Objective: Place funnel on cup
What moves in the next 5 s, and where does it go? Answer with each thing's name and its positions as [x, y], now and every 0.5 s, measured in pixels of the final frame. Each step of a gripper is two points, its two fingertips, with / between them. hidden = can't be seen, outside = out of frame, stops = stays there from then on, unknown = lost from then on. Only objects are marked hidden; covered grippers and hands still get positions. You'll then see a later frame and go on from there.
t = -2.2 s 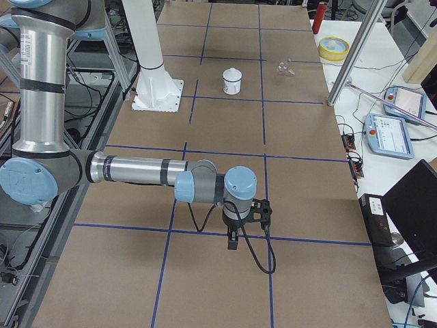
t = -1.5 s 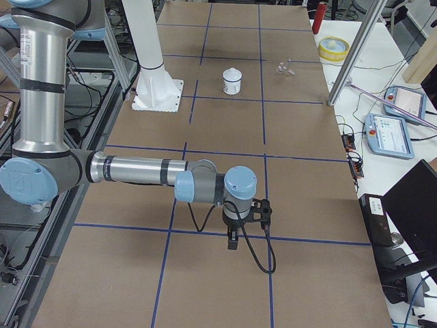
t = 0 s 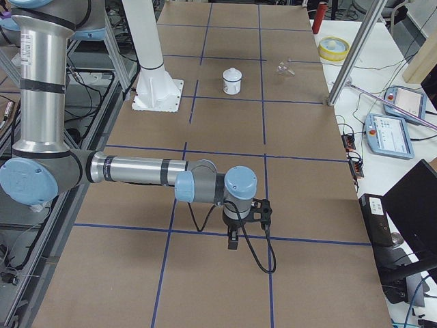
white cup lid: [232, 73] [232, 73] [232, 73] [232, 73] [232, 73] [232, 73] [232, 73] [232, 72] [233, 66] [234, 60] [235, 58]
robot's left gripper: [274, 3]/[271, 7] [262, 34]/[262, 37] [247, 52]/[250, 59] [238, 61]/[240, 70] [235, 65]/[238, 74] [233, 67]/[235, 76] [232, 68]/[234, 77] [232, 69]/[234, 76] [232, 71]/[233, 74] [232, 62]/[232, 66] [235, 51]/[235, 54]

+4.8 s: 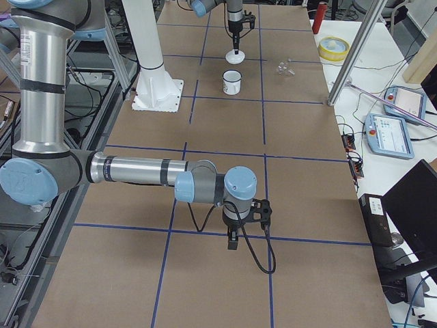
white cup lid: [235, 57] [236, 61] [237, 65] [238, 67] stops
robot's left gripper: [235, 53]/[235, 56] [236, 54]/[235, 57] [238, 62]/[237, 66] [238, 65]/[238, 68] [238, 65]/[238, 69] [239, 61]/[238, 69] [249, 58]/[255, 61] [261, 60]/[272, 56] [274, 61]/[285, 54] [281, 65]/[291, 58] [283, 65]/[291, 59]

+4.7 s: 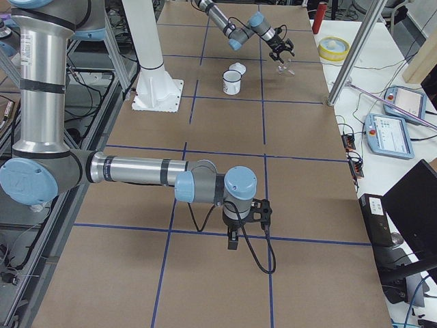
clear funnel: [285, 68] [285, 68] [285, 68] [284, 65] [282, 59] [280, 53] [272, 51] [257, 54] [242, 57] [235, 59] [234, 60]
robot's left gripper: [282, 65]/[291, 59] [283, 65]/[291, 59] [282, 64]/[289, 59] [283, 64]/[288, 60] [286, 60]/[287, 60] [286, 51]/[286, 50] [273, 39]/[273, 38] [254, 46]/[255, 46] [240, 54]/[240, 54] [243, 65]/[243, 65] [240, 65]/[240, 66]

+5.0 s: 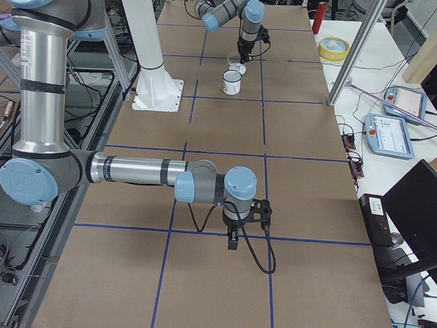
clear funnel: [234, 60] [231, 65] [227, 69] [227, 72] [229, 73] stops
robot's left gripper: [240, 65]/[240, 65] [234, 71]/[234, 71] [231, 77]/[231, 77] [232, 78]/[232, 78] [234, 80]/[234, 80] [234, 76]/[237, 82] [238, 53]/[241, 63] [257, 26]/[256, 34] [256, 6]/[254, 12] outside/[246, 3] outside/[244, 1]

